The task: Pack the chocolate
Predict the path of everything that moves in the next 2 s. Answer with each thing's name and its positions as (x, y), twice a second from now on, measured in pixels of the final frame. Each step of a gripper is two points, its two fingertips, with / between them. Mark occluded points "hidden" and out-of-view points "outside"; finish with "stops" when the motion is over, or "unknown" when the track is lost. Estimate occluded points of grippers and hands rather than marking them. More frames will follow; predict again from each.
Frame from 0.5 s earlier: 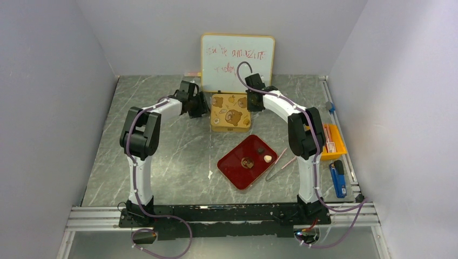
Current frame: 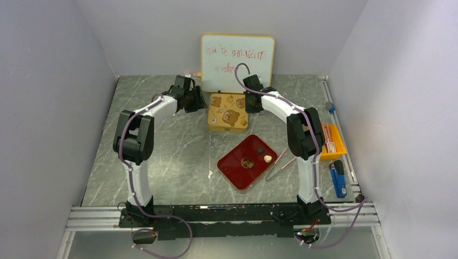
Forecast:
robot's left gripper: (198, 110)/(206, 107) (194, 108)/(203, 106) (191, 104)/(201, 102) (174, 103)/(186, 102) (159, 111)/(172, 111)
robot's right gripper: (249, 112)/(252, 112) (251, 111)/(254, 111) (253, 108)/(260, 108) (262, 102)/(273, 102) (267, 107)/(284, 109)

